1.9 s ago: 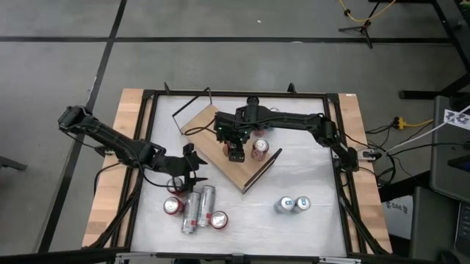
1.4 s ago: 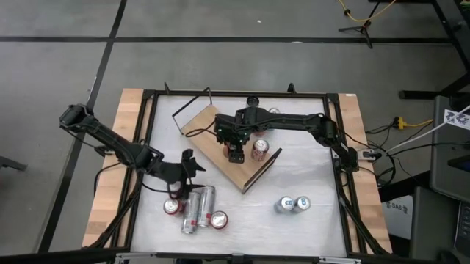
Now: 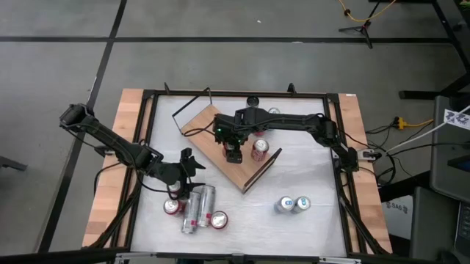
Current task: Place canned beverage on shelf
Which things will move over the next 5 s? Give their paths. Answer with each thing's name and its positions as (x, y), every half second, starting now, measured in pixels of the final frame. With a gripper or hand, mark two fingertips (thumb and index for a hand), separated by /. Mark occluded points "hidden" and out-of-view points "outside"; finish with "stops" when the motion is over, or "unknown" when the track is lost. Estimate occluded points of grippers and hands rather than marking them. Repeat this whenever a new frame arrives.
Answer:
red soda can: (229, 150) (229, 150) (229, 149) (229, 149) (229, 149) (229, 149) (235, 151) (238, 153) (239, 154) (245, 156) (246, 157)
robot's left gripper: (206, 169)/(205, 183) (206, 165)/(206, 180) (206, 146)/(211, 159) (206, 134)/(213, 144) (213, 134)/(220, 144) (215, 138)/(223, 148) (221, 139)/(228, 148) (223, 140)/(230, 150) (224, 140)/(230, 149) (230, 146)/(236, 156) (230, 145)/(237, 155)
robot's right gripper: (229, 155)/(230, 141) (229, 157)/(230, 140) (233, 151)/(235, 132) (246, 154)/(245, 132) (254, 158)/(253, 135) (255, 156)/(254, 133) (258, 158)/(258, 136) (260, 162)/(260, 141) (257, 162)/(257, 141) stops

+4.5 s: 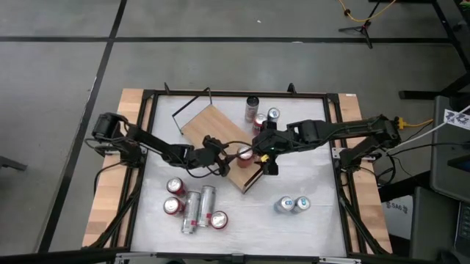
robot's left gripper: (230, 146)/(236, 156) (230, 145)/(237, 155) (232, 145)/(238, 154) (234, 146)/(240, 156) (234, 146)/(240, 156) (225, 143)/(230, 154) (202, 153)/(205, 165) (190, 174)/(187, 188) (189, 175)/(186, 190) (188, 173)/(184, 191) (182, 180)/(172, 197)

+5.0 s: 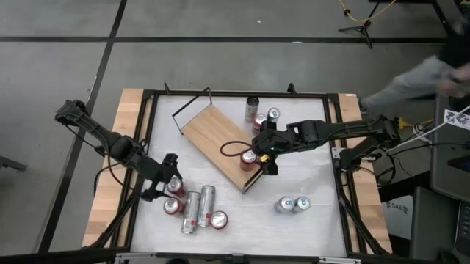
red soda can: (177, 187) (177, 187) (177, 188) (177, 188) (177, 188) (177, 188) (177, 188) (180, 187) (187, 182) (198, 176) (212, 166)
human hand: (439, 84)/(438, 89) (358, 32)/(359, 38) (328, 35)/(329, 42) (283, 42)/(286, 49) (256, 42)/(259, 49) (230, 34)/(234, 40) (213, 28)/(217, 35) (211, 29)/(215, 37) (214, 29)/(218, 36) (219, 27)/(223, 33) (220, 27)/(224, 34)
robot's left gripper: (182, 180)/(172, 197) (180, 178)/(168, 195) (182, 180)/(169, 195) (182, 180)/(169, 195) (182, 180)/(170, 195) (181, 180)/(170, 195) (181, 181)/(170, 194) (183, 183)/(174, 194) (189, 174)/(181, 185) (201, 167)/(194, 179) (211, 156)/(204, 169)

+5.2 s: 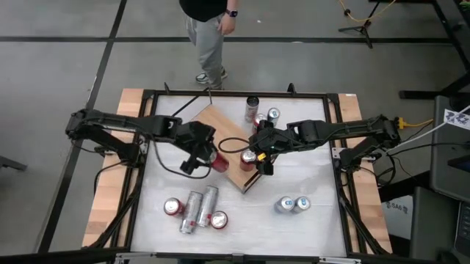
red soda can: (217, 161) (223, 163) (229, 169) (229, 171) (229, 169) (230, 168) (230, 167) (230, 165) stops
human hand: (219, 29)/(222, 35) (219, 29)/(223, 35) (214, 29)/(219, 36) (213, 32)/(217, 43) (222, 39)/(226, 51) (227, 39)/(230, 48) (221, 32)/(225, 42) (215, 25)/(220, 35) stops
robot's left gripper: (217, 152)/(210, 164) (225, 153)/(217, 165) (230, 159)/(221, 170) (231, 162)/(223, 173) (231, 160)/(222, 172) (232, 160)/(222, 173) (232, 156)/(223, 169) (232, 156)/(223, 169) (233, 155)/(223, 170) stops

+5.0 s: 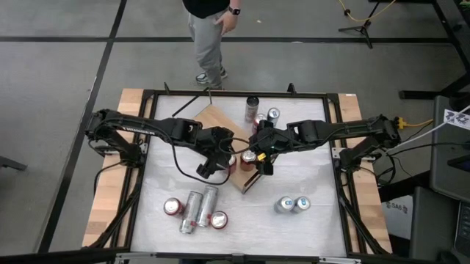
red soda can: (228, 163) (228, 163) (228, 163) (228, 163) (229, 163) (230, 164) (232, 166) (234, 169) stops
human hand: (214, 23)/(222, 35) (210, 24)/(217, 37) (214, 24)/(220, 36) (214, 22)/(220, 35) (219, 24)/(225, 35) (204, 34)/(206, 40) (192, 29)/(195, 35) (223, 28)/(226, 33) (222, 24)/(225, 30) (218, 28)/(221, 34) (218, 27)/(221, 34)
robot's left gripper: (233, 152)/(224, 168) (210, 142)/(201, 158) (212, 149)/(207, 164) (215, 149)/(213, 164) (217, 149)/(217, 159) (223, 149)/(223, 157) (226, 148)/(226, 157) (230, 153)/(231, 161) (230, 156)/(231, 165) (228, 152)/(229, 161) (219, 170)/(218, 179)
robot's right gripper: (248, 162)/(250, 140) (248, 161)/(250, 140) (242, 161)/(244, 139) (233, 158)/(236, 137) (231, 159)/(235, 138) (231, 164)/(233, 143) (231, 164)/(233, 143) (231, 162)/(233, 141) (232, 162)/(234, 141) (234, 161)/(236, 139) (239, 157)/(241, 135)

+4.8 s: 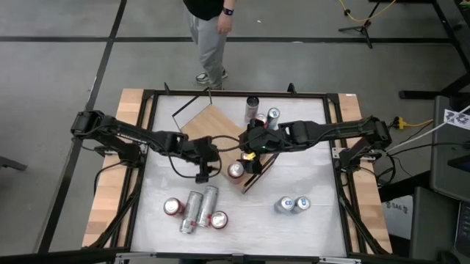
human hand: (217, 28)/(220, 34) (218, 26)/(221, 32) (218, 26)/(221, 32) (218, 26)/(221, 32) (220, 27)/(223, 32) (217, 28)/(219, 32) (185, 41)/(190, 46) (56, 23)/(50, 38) (19, 35)/(18, 47) (15, 48)/(19, 57) outside
robot's left gripper: (220, 162)/(219, 170) (222, 177)/(221, 185) (228, 171)/(229, 179) (229, 166)/(230, 174) (228, 164)/(230, 173) (222, 160)/(223, 169) (213, 135)/(214, 145) (201, 121)/(203, 131) stops
robot's right gripper: (237, 159)/(239, 138) (242, 156)/(245, 134) (242, 156)/(245, 135) (242, 156)/(245, 135) (242, 156)/(245, 135) (244, 153)/(248, 132) (266, 126)/(271, 106) (274, 110)/(277, 92) (273, 118)/(274, 101) stops

